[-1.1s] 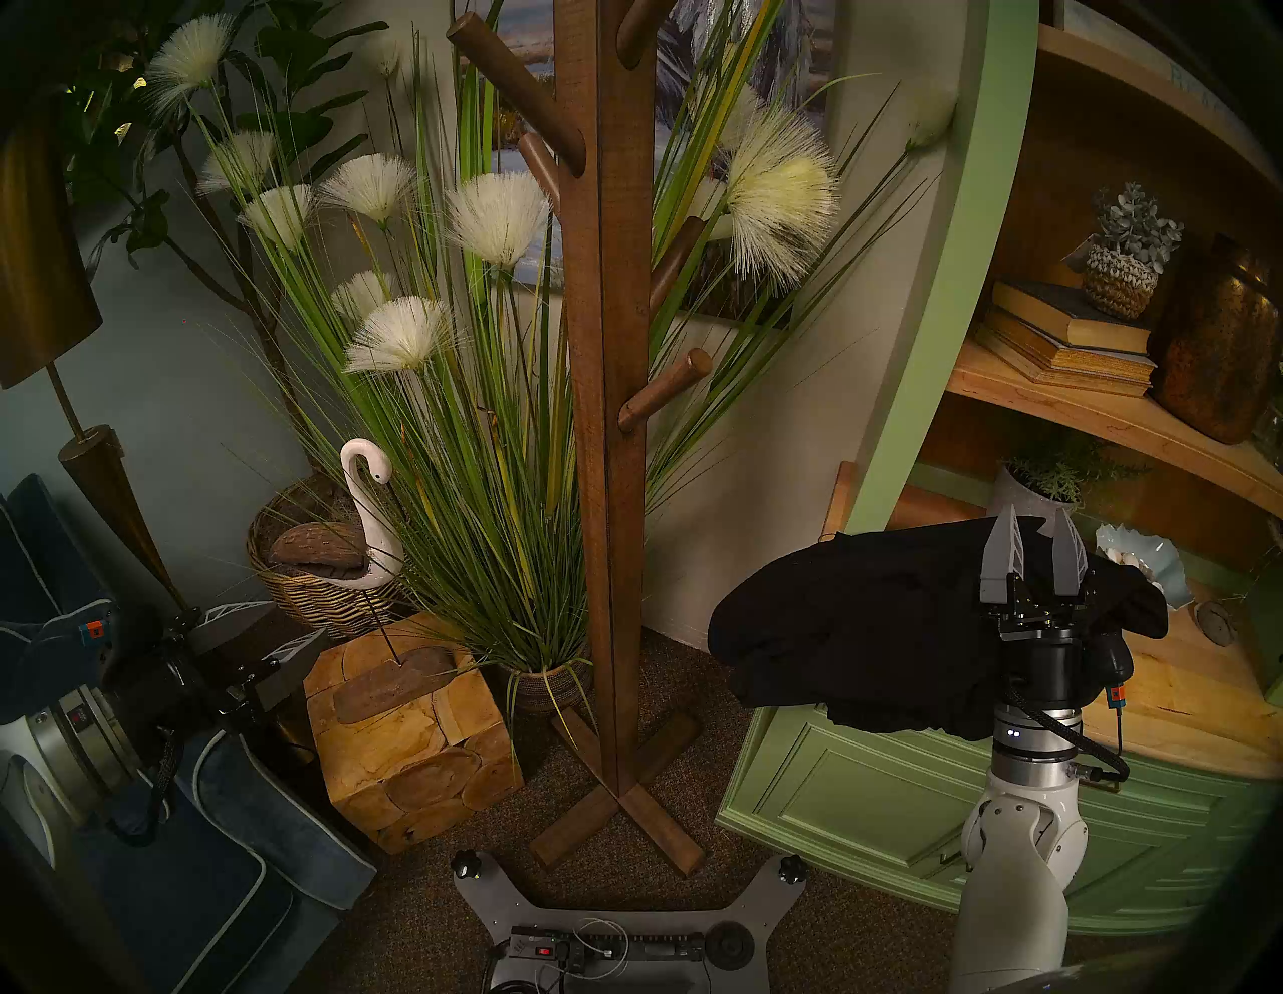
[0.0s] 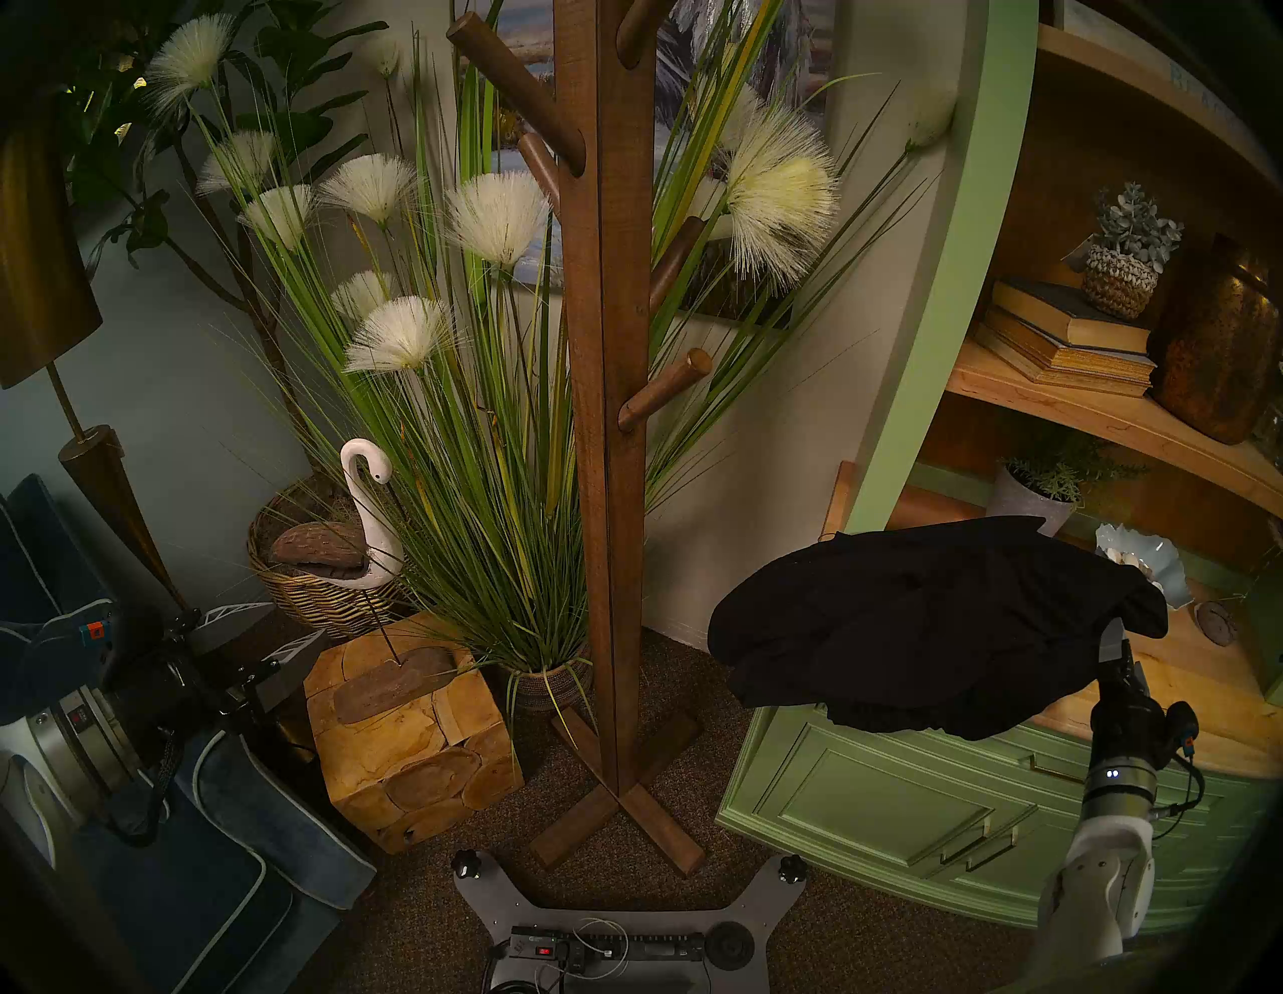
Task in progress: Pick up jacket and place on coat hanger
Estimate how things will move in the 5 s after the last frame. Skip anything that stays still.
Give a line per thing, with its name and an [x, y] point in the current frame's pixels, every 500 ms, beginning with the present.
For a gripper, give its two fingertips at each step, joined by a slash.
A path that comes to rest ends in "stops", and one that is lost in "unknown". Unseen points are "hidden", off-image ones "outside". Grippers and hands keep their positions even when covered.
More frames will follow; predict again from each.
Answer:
black jacket: [924, 623] [924, 623] [924, 623] [922, 623] [920, 623] [912, 623] [905, 625] [895, 633] [879, 637] [854, 628] [820, 605]
robot's right gripper: [1138, 692]/[1123, 651] [1136, 675]/[1128, 627] [1110, 664]/[1105, 614] [1089, 655]/[1087, 605] [1079, 630]/[1079, 619] [1066, 602]/[1064, 597] [1059, 580]/[1056, 577] [1012, 576]/[1007, 576] [974, 570]/[968, 573] [929, 552]/[923, 557] [868, 540]/[863, 546]

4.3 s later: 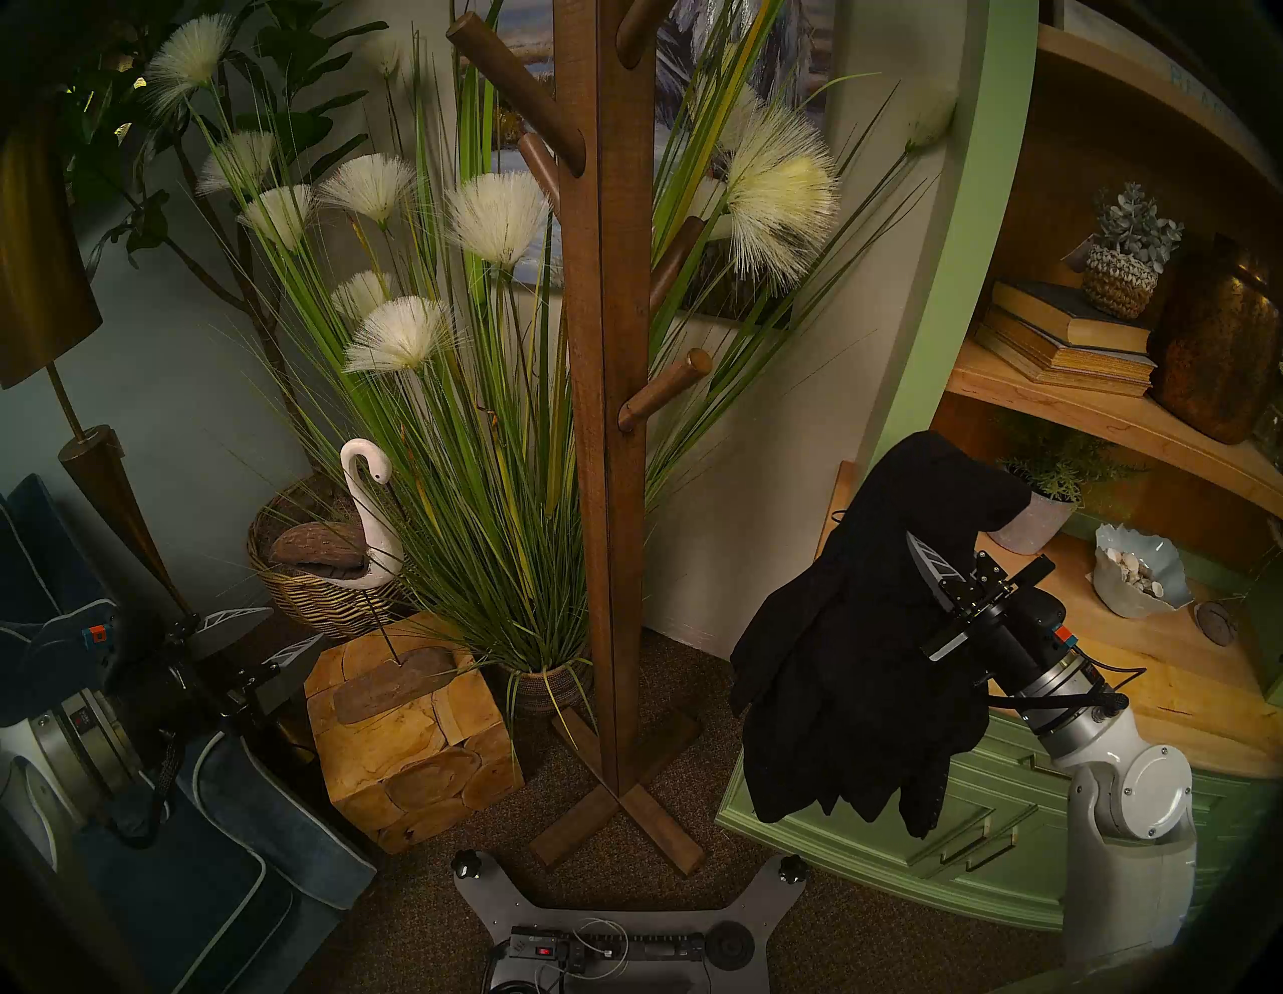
black jacket: [868, 637] [834, 615] [800, 592] [766, 569] [723, 562] [707, 542] [705, 528] [699, 534] [693, 540] [693, 570] [690, 580]
robot's right gripper: [947, 561]/[941, 565] [889, 540]/[884, 547] [858, 523]/[853, 530] [842, 490]/[836, 497] [792, 467]/[786, 475] [756, 454]/[752, 461] [752, 423]/[748, 429] [726, 441]/[723, 447] [738, 461]/[728, 483] [788, 527]/[754, 585] [928, 511]/[860, 555]

